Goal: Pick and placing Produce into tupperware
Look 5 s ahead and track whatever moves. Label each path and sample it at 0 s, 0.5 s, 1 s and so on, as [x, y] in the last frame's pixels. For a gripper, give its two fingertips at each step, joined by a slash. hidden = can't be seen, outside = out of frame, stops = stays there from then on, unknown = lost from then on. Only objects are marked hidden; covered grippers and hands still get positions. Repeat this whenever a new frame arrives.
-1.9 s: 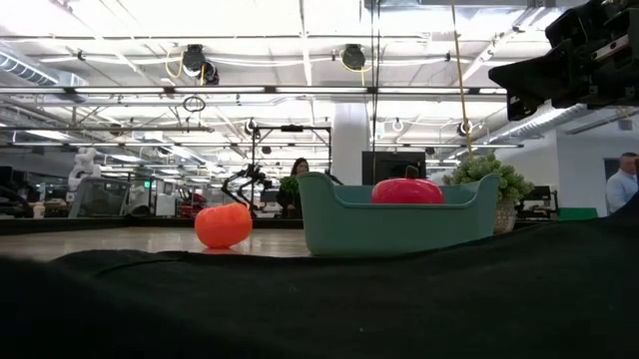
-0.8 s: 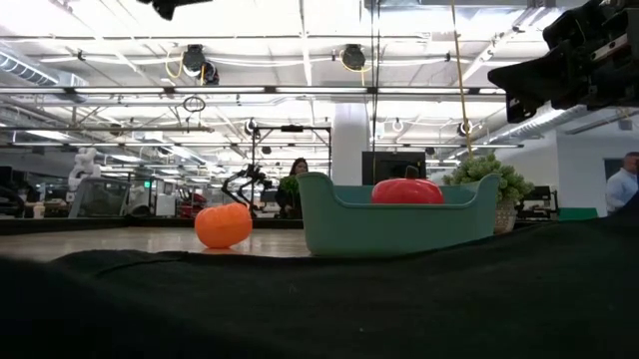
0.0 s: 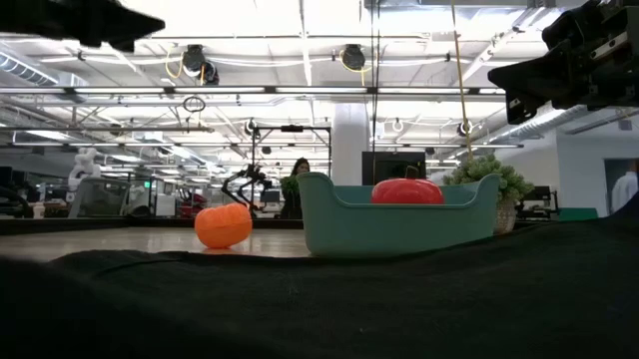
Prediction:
robot's left gripper: [163, 26]/[163, 26] [161, 60]/[161, 59] [162, 67]/[161, 66] stops
robot's right gripper: [489, 80]/[489, 80] [489, 80]/[489, 80] [489, 71]/[489, 71] [475, 65]/[475, 65] [438, 44]/[438, 44] [380, 46]/[380, 46] [335, 48]/[335, 48] [316, 29]/[316, 29] [326, 50]/[326, 50] [320, 69]/[320, 74] [307, 92]/[308, 97]

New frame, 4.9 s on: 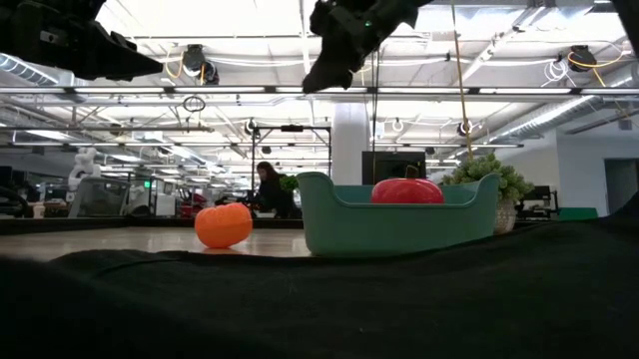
robot's left gripper: [161, 69]/[159, 68] [160, 70]/[158, 70] [161, 74]/[159, 73] [164, 83]/[162, 83] [163, 86]/[161, 85] [163, 86]/[161, 86] [162, 89]/[160, 89] [161, 93]/[158, 93] stops
robot's right gripper: [307, 86]/[307, 91] [324, 95]/[322, 102] [333, 126]/[322, 129] [362, 159]/[322, 147] [382, 180]/[332, 167] [383, 198]/[331, 182] [377, 215]/[326, 197] [373, 218]/[322, 199] [371, 226]/[324, 210] [367, 235]/[324, 219] [367, 230]/[325, 213]

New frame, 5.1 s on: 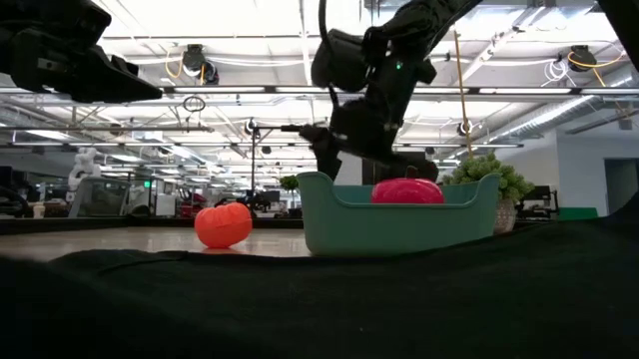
robot's right gripper: [364, 220]/[324, 202] [368, 184]/[327, 169] [354, 169]/[311, 156] [334, 152]/[298, 145] [294, 143]/[273, 144] [313, 163]/[288, 166] [317, 174]/[304, 181] [332, 190]/[317, 197] [338, 195]/[322, 201] stops

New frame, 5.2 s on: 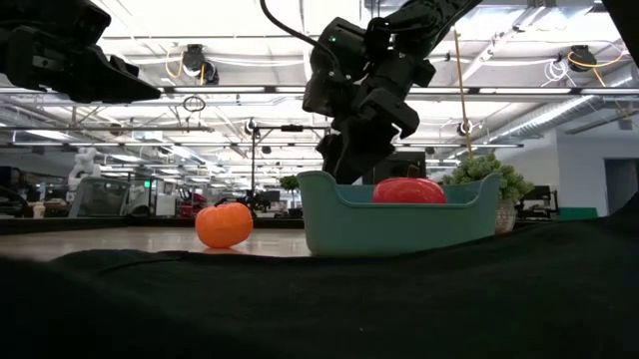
robot's right gripper: [335, 194]/[323, 198] [334, 196]/[325, 199] [350, 175]/[342, 179] [387, 177]/[386, 186] [424, 149]/[400, 154] [449, 178]/[409, 179] [431, 173]/[392, 173] [430, 170]/[389, 174] [440, 194]/[398, 194] [435, 208]/[394, 204] [434, 209]/[396, 205]

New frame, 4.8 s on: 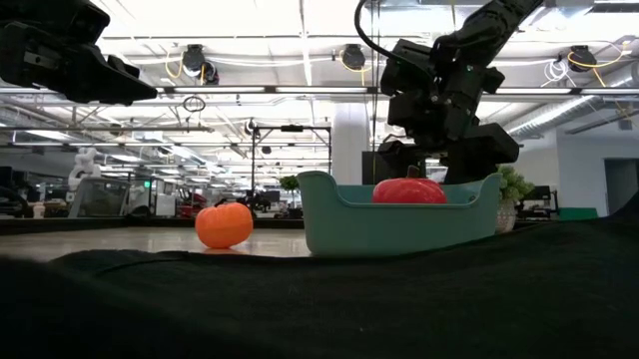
green striped toy watermelon: hidden hidden hidden hidden hidden hidden [370, 123] [369, 96] [369, 62] [364, 37] [359, 53]
robot's right gripper: [436, 209]/[395, 205] [430, 208]/[398, 205] [427, 207]/[396, 204] [417, 194]/[389, 192] [397, 168]/[373, 168] [398, 168]/[374, 168] [385, 122]/[363, 126] [387, 81]/[361, 92] [383, 35]/[360, 56] [373, 1]/[348, 29] [365, 5]/[338, 37]

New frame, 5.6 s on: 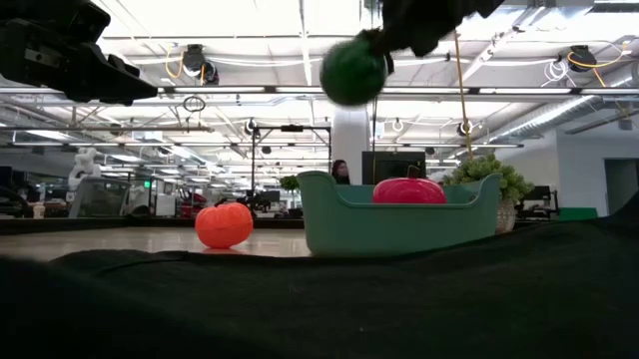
green striped toy watermelon: [352, 73] [350, 102] [348, 131] [344, 163] [349, 166] [354, 176] [358, 185] [358, 187] stops
red toy apple: [409, 206] [409, 206] [409, 206] [409, 206] [409, 206] [430, 206] [447, 205] stops
robot's right gripper: [371, 52]/[344, 77] [376, 122]/[338, 123] [378, 127]/[333, 116] [374, 157]/[328, 145] [380, 161]/[332, 148] [382, 163]/[332, 148] [388, 187]/[337, 167] [389, 188]/[337, 166] [387, 198]/[334, 175] stops

